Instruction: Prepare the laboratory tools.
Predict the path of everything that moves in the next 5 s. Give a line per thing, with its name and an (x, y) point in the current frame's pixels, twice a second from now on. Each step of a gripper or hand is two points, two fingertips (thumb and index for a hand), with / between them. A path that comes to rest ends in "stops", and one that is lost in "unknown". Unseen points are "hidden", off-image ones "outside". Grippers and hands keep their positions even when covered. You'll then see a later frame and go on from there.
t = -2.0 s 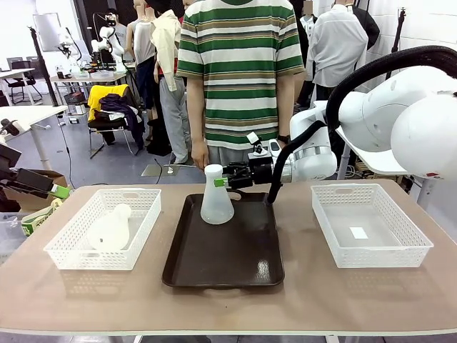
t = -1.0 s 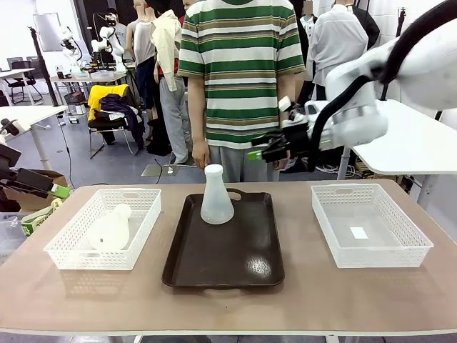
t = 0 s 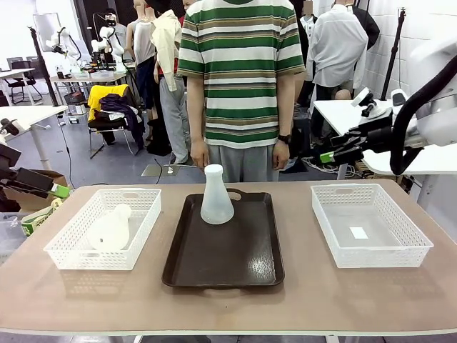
hand on the left: (206, 164)/(202, 169) (165, 155)/(153, 164) (137, 150)/(120, 161) (134, 152)/(117, 166) (136, 152)/(120, 167) (142, 149)/(126, 162) (147, 147)/(132, 158) (151, 147)/(136, 158) (154, 148)/(138, 160) (159, 152)/(146, 163) (203, 164)/(199, 169)
hand on the right: (273, 164)/(275, 169) (271, 163)/(272, 168) (265, 162)/(267, 167) (258, 163)/(260, 168) (261, 163)/(264, 169) (269, 163)/(271, 168) (275, 163)/(277, 168) stops
robot's left gripper: (66, 194)/(49, 194) (66, 194)/(49, 194) (66, 194)/(49, 194) (66, 194)/(49, 194) (66, 194)/(49, 194) (70, 194)/(53, 193) (116, 184)/(93, 186) (126, 191)/(97, 194) (132, 199)/(103, 202) (129, 207)/(102, 210) (131, 213)/(104, 215)

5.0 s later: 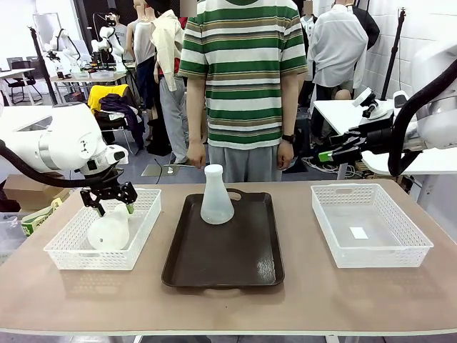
hand on the left: (203, 164)/(199, 169) (208, 164)/(204, 167) (208, 164)/(203, 168) (210, 164)/(204, 167) (210, 164)/(205, 167) (210, 164)/(205, 167) (210, 164)/(205, 167) (206, 164)/(202, 168) (197, 165)/(194, 169) (185, 166)/(183, 171) (187, 166)/(184, 171)
hand on the right: (278, 164)/(280, 169) (276, 165)/(278, 170) (276, 164)/(278, 170) (277, 165)/(278, 170) (277, 165)/(278, 170) (277, 165)/(279, 169) (275, 162)/(275, 168) (265, 154)/(266, 162) (251, 146)/(257, 158) (244, 151)/(253, 165) (244, 151)/(253, 166)
robot's left gripper: (131, 213)/(104, 215) (136, 214)/(109, 217) (134, 215)/(113, 217) stops

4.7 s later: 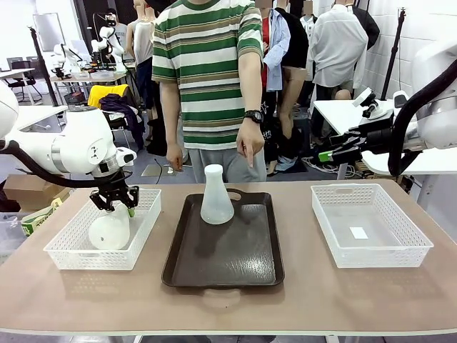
translucent white conical flask: (111, 228) (113, 216) (115, 204) (113, 197) (108, 193) (103, 190) (122, 198) (155, 214) (182, 212) (194, 219) (200, 229)
hand on the left: (181, 166)/(179, 171) (191, 165)/(188, 170) (202, 164)/(198, 169) (207, 164)/(202, 168) stops
hand on the right: (241, 153)/(251, 168) (246, 150)/(254, 164) (250, 147)/(257, 160) (253, 146)/(259, 159) (254, 145)/(260, 159) (256, 145)/(261, 159) (263, 151)/(266, 162) (273, 160)/(275, 167) (280, 161)/(281, 166) stops
robot's left gripper: (132, 216)/(116, 217) (132, 216)/(116, 217) (141, 198)/(125, 199) (146, 160)/(135, 160) (134, 155)/(140, 156) (129, 158)/(138, 159) (148, 198)/(161, 194) (165, 207)/(181, 198) (181, 195)/(195, 182) (191, 204)/(205, 191) (199, 213)/(212, 200)

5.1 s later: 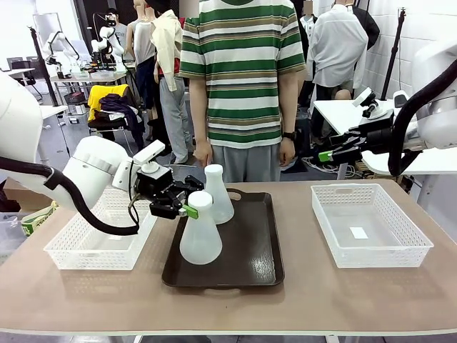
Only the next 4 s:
robot's left gripper: (200, 215)/(213, 203) (204, 221)/(217, 209) (204, 220)/(217, 208) (197, 220)/(216, 202) (190, 218)/(214, 200) stops

